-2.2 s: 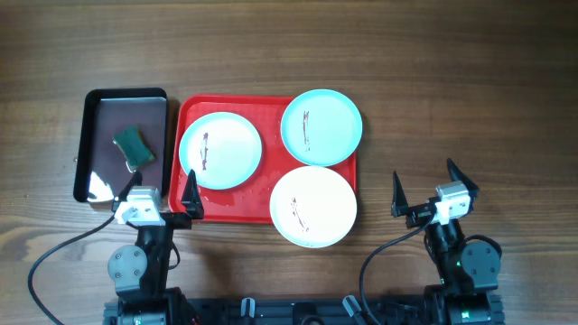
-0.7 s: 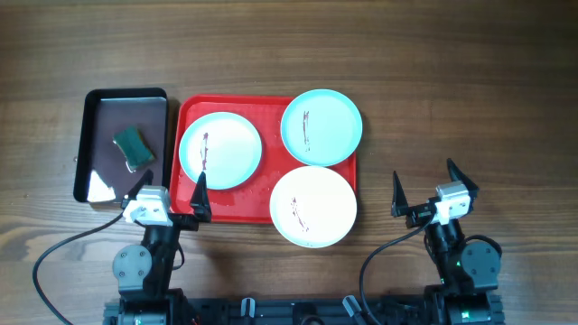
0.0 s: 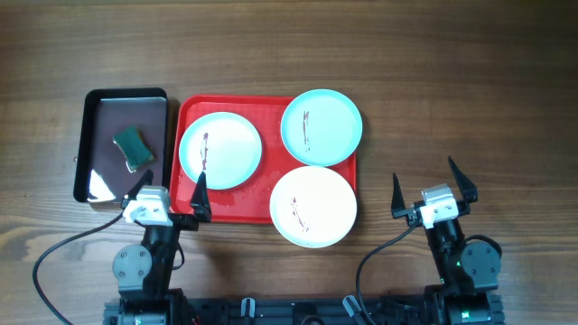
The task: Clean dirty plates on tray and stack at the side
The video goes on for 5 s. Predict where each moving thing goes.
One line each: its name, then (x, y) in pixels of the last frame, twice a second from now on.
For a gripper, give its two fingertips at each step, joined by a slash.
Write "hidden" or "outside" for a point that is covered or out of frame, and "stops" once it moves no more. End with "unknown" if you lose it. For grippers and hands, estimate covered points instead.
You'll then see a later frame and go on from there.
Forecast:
robot's left gripper: (153, 170)/(200, 173) (153, 170)/(200, 173) (152, 172)/(199, 172) (144, 165)/(190, 161) (140, 139)/(183, 125) (146, 119)/(189, 98) (145, 126)/(188, 104) (96, 140)/(138, 107) (98, 141)/(140, 108) (107, 144)/(147, 114) (111, 143)/(150, 114)
robot's right gripper: (396, 174)/(447, 158) (390, 176)/(440, 157) (387, 176)/(438, 156) (380, 160)/(428, 132) (360, 124)/(395, 100) (351, 112)/(381, 103) (339, 114)/(376, 111) (284, 120)/(325, 113) (247, 144)/(264, 138) (249, 144)/(267, 139) (255, 147)/(266, 145)

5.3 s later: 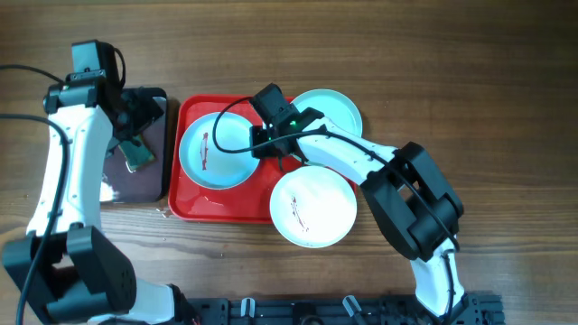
green sponge: (134, 148) (134, 148) (135, 150) (138, 151) (137, 148) (129, 142) (158, 143) (196, 162) (223, 165) (212, 148) (202, 166)
robot's left gripper: (116, 142)/(152, 116) (117, 144)/(147, 121) (121, 146)/(143, 130) (128, 154)/(146, 142) (140, 150)/(140, 150) (129, 142)/(129, 142) (154, 133)/(154, 133) (197, 167)/(197, 167) (221, 162)/(221, 162) (211, 150)/(211, 150) (204, 165)/(204, 165)

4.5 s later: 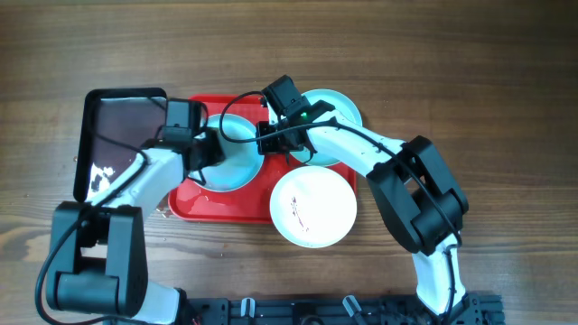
light blue plate: (225, 153) (222, 160) (220, 159) (218, 162) (218, 163) (218, 163) (217, 162) (217, 162) (222, 161) (222, 159) (235, 144)
green sponge: (212, 148) (202, 166) (216, 162) (200, 162) (211, 164) (225, 161) (224, 161) (213, 164) (229, 149) (202, 126) (175, 108)
robot's left gripper: (211, 150)/(211, 150) (204, 165)/(204, 165) (213, 158)/(213, 158) (193, 162)/(193, 162) (212, 161)/(212, 161) (232, 168)/(232, 168) (226, 152)/(226, 152) (207, 175)/(207, 175) (231, 150)/(231, 150) (195, 104)/(195, 104) (169, 99)/(169, 99)
robot's right gripper: (261, 146)/(261, 145) (258, 150)/(259, 150) (258, 153)/(258, 153) (256, 154)/(256, 154) (256, 154)/(256, 154) (256, 154)/(256, 154) (255, 153)/(255, 153) (255, 153)/(255, 153) (259, 151)/(259, 151) (260, 155)/(260, 155) (274, 131)/(275, 131)

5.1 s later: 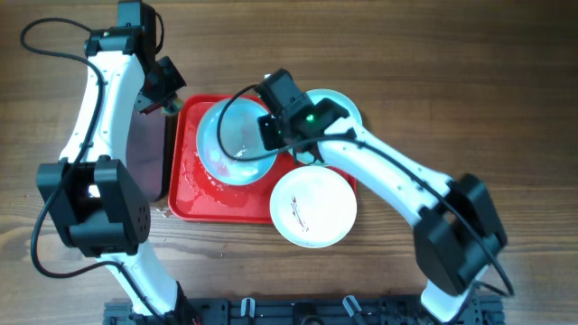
light blue plate: (237, 142) (239, 125) (250, 113) (250, 106) (252, 109) (244, 139) (297, 141) (412, 117) (421, 151) (422, 156) (422, 157)
robot's right gripper: (275, 125)/(275, 125) (268, 109)/(269, 109) (264, 104)/(264, 104) (262, 97)/(263, 97) (261, 95)/(261, 95) (254, 134)/(254, 134) (323, 100)/(323, 100) (462, 117)/(463, 117) (455, 165)/(464, 172) (424, 140)/(436, 147) (366, 188)/(378, 189)

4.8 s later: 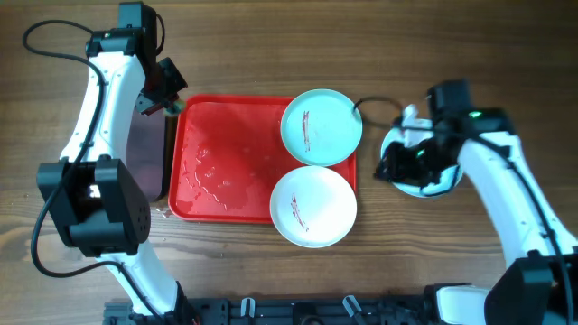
white plate: (313, 207) (313, 207) (313, 207) (292, 195) (271, 183) (254, 173) (254, 173) (235, 168) (226, 167) (222, 168) (219, 166)
green sponge: (174, 107) (174, 107) (174, 107) (174, 107) (174, 107) (174, 107) (174, 107) (174, 107) (177, 109) (179, 112) (185, 118)
robot's left gripper: (170, 100)/(170, 100) (170, 100)/(170, 100) (170, 100)/(170, 100) (170, 100)/(170, 100) (170, 101)/(170, 101) (170, 101)/(170, 101) (170, 101)/(170, 101) (170, 101)/(170, 101) (176, 103)/(176, 103) (179, 109)/(179, 109) (180, 111)/(181, 111)
robot's right gripper: (375, 177)/(388, 179) (352, 202)/(363, 202) (355, 203)/(358, 203) (334, 209)/(334, 209) (287, 155)/(288, 155) (287, 165)/(297, 165) (289, 173)/(300, 173) (276, 165)/(276, 165) (251, 159)/(269, 159) (252, 155)/(259, 153) (261, 159)/(261, 159)

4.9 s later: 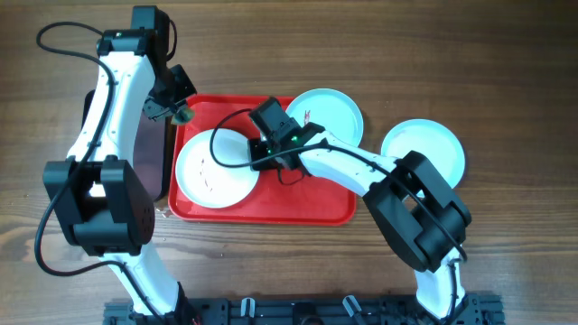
white plate: (218, 168) (225, 158) (232, 151) (229, 150) (226, 146) (230, 147) (228, 148) (227, 156) (227, 155) (227, 156) (227, 162)
green sponge: (182, 114) (200, 137) (218, 158) (228, 167) (209, 151) (251, 130) (225, 125) (216, 143) (219, 146) (224, 153) (231, 171)
robot's left gripper: (179, 109)/(179, 109) (202, 146)/(202, 146) (217, 154)/(217, 154) (241, 170)/(241, 170) (195, 153)/(195, 153) (250, 135)/(250, 135) (216, 128)/(216, 128) (216, 145)/(216, 145) (259, 147)/(260, 147) (215, 156)/(215, 156) (242, 160)/(242, 160)
robot's right gripper: (258, 158)/(258, 158) (270, 152)/(270, 152) (269, 152)/(270, 152) (268, 151)/(268, 151) (263, 154)/(264, 154) (269, 151)/(269, 151) (268, 151)/(268, 151) (266, 154)/(266, 154) stops

